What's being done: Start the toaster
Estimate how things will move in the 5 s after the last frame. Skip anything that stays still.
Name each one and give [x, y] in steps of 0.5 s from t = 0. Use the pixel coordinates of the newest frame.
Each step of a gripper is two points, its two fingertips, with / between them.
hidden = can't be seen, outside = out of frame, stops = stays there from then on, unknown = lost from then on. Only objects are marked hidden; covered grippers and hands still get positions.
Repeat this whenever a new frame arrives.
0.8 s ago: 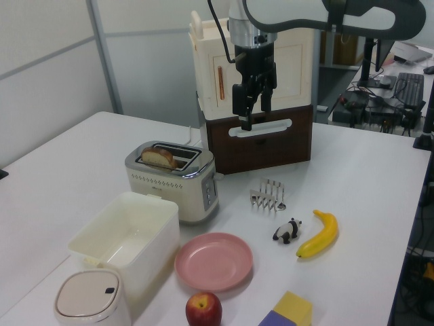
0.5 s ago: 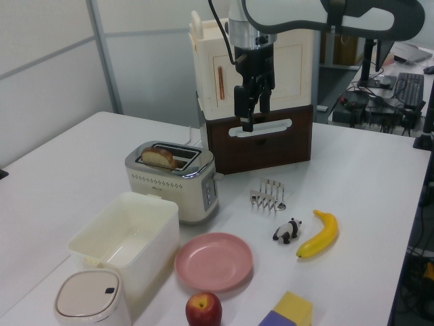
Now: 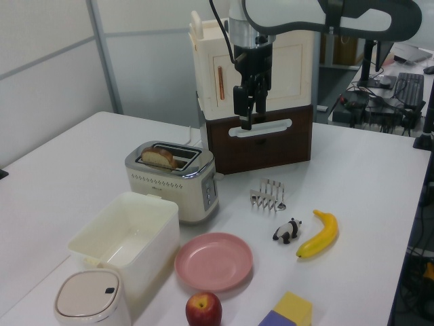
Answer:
toaster lever: [218, 176] [218, 176] [218, 176] [218, 176] [218, 176] [218, 176] [218, 176] [218, 177] [219, 180] [219, 187] [220, 193]
slice of bread: [159, 160] [159, 160] [159, 160] [159, 160] [159, 160] [159, 160] [159, 160] [159, 160] [159, 163] [161, 168] [162, 173]
gripper: [260, 112]/[246, 128] [250, 125]/[250, 125] [227, 150]/[227, 150] [229, 163]/[229, 163] [227, 169]/[226, 169] [226, 171]/[226, 171] [223, 171]/[223, 171] [221, 173]/[221, 173] [222, 178]/[222, 178] [221, 182]/[221, 182] [222, 188]/[222, 188]

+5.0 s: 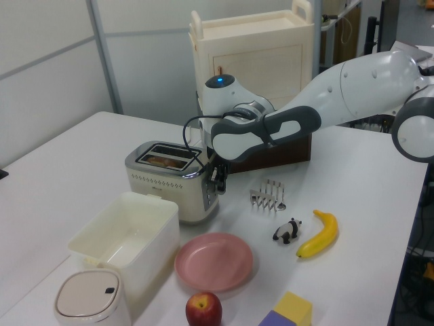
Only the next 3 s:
toaster lever: [220, 193] [220, 193] [219, 184] [218, 175] stops
slice of bread: [162, 173] [162, 173] [160, 166] [159, 159] stops
gripper: [222, 188]/[222, 188] [222, 188]/[222, 189] [221, 181]/[220, 182] [232, 150]/[232, 150] [249, 133]/[249, 133] [259, 123]/[258, 124] [258, 120]/[251, 128]

